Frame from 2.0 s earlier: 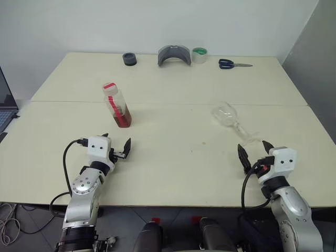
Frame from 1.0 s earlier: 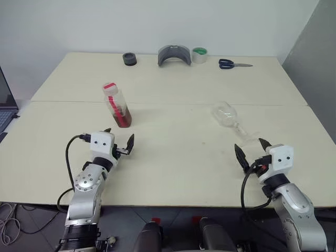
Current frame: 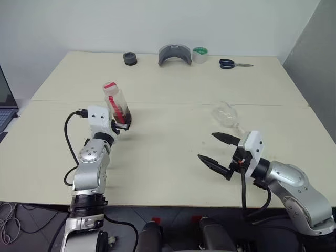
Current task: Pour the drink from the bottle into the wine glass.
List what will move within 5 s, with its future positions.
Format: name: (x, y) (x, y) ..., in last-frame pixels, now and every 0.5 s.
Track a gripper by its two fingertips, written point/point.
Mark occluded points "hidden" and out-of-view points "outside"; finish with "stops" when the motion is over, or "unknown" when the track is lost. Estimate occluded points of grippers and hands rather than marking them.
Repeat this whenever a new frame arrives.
clear drink bottle with red stripe: (118, 107) (118, 107) (118, 107) (122, 107) (147, 112) (187, 125) (188, 127) (186, 130) (178, 128) stops
white bottle cap with red stripe: (110, 88) (110, 88) (110, 88) (116, 88) (142, 94) (188, 106) (188, 109) (186, 112) (178, 110) stops
left gripper: (104, 108)/(129, 111) (104, 96)/(129, 99) (106, 94)/(130, 97) (114, 95)/(131, 97) (142, 100)/(155, 105) (193, 113)/(198, 124) (192, 114)/(198, 127) (189, 117)/(196, 129) (183, 115)/(189, 126) stops
right gripper: (197, 154)/(212, 134) (191, 150)/(204, 127) (188, 146)/(202, 123) (188, 144)/(202, 122) (188, 136)/(202, 113) (178, 119)/(194, 98) (177, 115)/(188, 100) (177, 117)/(185, 102) (178, 119)/(191, 96) (167, 110)/(188, 94) (169, 110)/(185, 97)

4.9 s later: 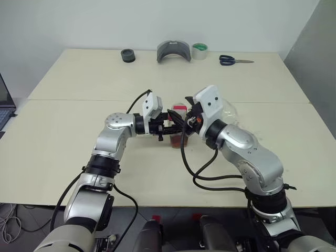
right gripper: (167, 109)/(185, 97) (173, 112)/(188, 96) (178, 115)/(191, 95) (171, 106)/(190, 94) (170, 105)/(182, 97) (173, 114)/(179, 100) (172, 114)/(184, 91) (172, 113)/(188, 90) (175, 116)/(191, 94) (172, 121)/(187, 97) (171, 114)/(187, 91)

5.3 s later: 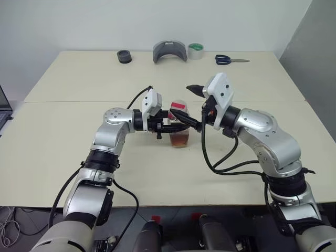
clear drink bottle with red stripe: (179, 127) (179, 127) (179, 127) (179, 127) (179, 127) (179, 127) (179, 127) (174, 124) (160, 116) (146, 108) (125, 101)
white bottle cap with red stripe: (178, 108) (178, 108) (178, 108) (178, 108) (178, 108) (179, 107) (179, 104) (206, 119) (247, 143) (253, 147) hidden
left gripper: (184, 114)/(190, 126) (184, 114)/(190, 126) (184, 114)/(190, 126) (184, 114)/(190, 126) (184, 114)/(190, 126) (184, 114)/(190, 126) (184, 115)/(190, 127) (178, 112)/(185, 123) (163, 104)/(171, 113) (145, 96)/(156, 103) (120, 89)/(134, 93)
right gripper: (170, 109)/(186, 87) (171, 110)/(188, 89) (172, 110)/(188, 89) (172, 112)/(188, 91) (169, 116)/(185, 96) (169, 116)/(183, 97) (171, 110)/(182, 95) (198, 122)/(210, 113) (236, 148)/(252, 136) (237, 146)/(257, 131) (203, 138)/(221, 121)

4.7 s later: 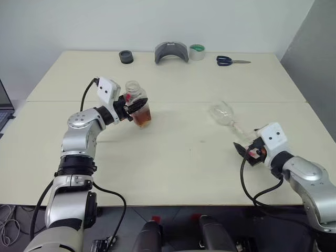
clear drink bottle with red stripe: (138, 104) (116, 98) (108, 101) (106, 101) (105, 101) (108, 101) (105, 101) stops
white bottle cap with red stripe: (253, 153) hidden hidden hidden hidden (252, 156) (249, 155) (249, 155) (248, 155) (247, 156) hidden
clear wine glass: (229, 119) (228, 119) (228, 119) (228, 119) (228, 119) (230, 119) (227, 119) (226, 119) (222, 113) (203, 88) (202, 96)
left gripper: (135, 93)/(148, 98) (110, 87)/(125, 90) (100, 89)/(115, 91) (97, 99)/(115, 102) (96, 111)/(118, 115) (128, 129)/(145, 141) (167, 135)/(175, 156) (179, 135)/(186, 158) (177, 132)/(185, 154) (153, 123)/(165, 140) (153, 122)/(165, 138)
right gripper: (234, 142)/(255, 130) (183, 135)/(198, 115) (160, 132)/(174, 112) (156, 132)/(170, 111) (159, 134)/(173, 113) (210, 122)/(225, 110) (226, 124)/(241, 114) (225, 126)/(236, 118) (224, 119)/(229, 115) (200, 100)/(205, 97) (198, 108)/(204, 106)

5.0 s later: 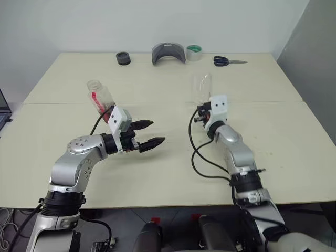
clear wine glass: (202, 96) (203, 109) (175, 108) (164, 108) (164, 108) (164, 108) (164, 108) (167, 108) stops
left gripper: (153, 122)/(165, 138) (150, 121)/(162, 137) (127, 115)/(143, 130) (120, 111)/(138, 126) (122, 108)/(141, 124) (123, 107)/(141, 123) (115, 122)/(135, 133) (97, 122)/(119, 128) (93, 112)/(115, 118) (95, 102)/(116, 108) (97, 97)/(112, 100)
right gripper: (198, 108)/(204, 106) (196, 118)/(203, 118) (171, 119)/(178, 117) (159, 119)/(169, 117) (158, 125)/(173, 117) (164, 132)/(179, 122) (170, 150)/(182, 133) (171, 163)/(180, 140) (170, 161)/(180, 137) (168, 157)/(178, 134) (166, 153)/(177, 130)

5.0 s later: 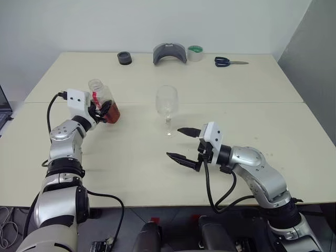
clear drink bottle with red stripe: (104, 102) (129, 91) (140, 79) (142, 76) (145, 73) (147, 70) (146, 67) (146, 65) (145, 62) stops
left gripper: (97, 97)/(112, 100) (123, 87)/(137, 91) (142, 68)/(154, 80) (144, 71)/(153, 74) (146, 75)/(152, 67) (149, 76)/(152, 61) (148, 74)/(152, 59) (147, 72)/(151, 57) (147, 70)/(151, 55) (147, 71)/(151, 56) (148, 68)/(152, 53)
right gripper: (166, 153)/(177, 130) (177, 138)/(192, 117) (185, 122)/(202, 102) (185, 121)/(202, 102) (186, 121)/(203, 103) (186, 121)/(203, 102) (183, 121)/(200, 102) (179, 120)/(196, 101) (177, 120)/(194, 101) (177, 125)/(194, 106) (177, 128)/(194, 109)

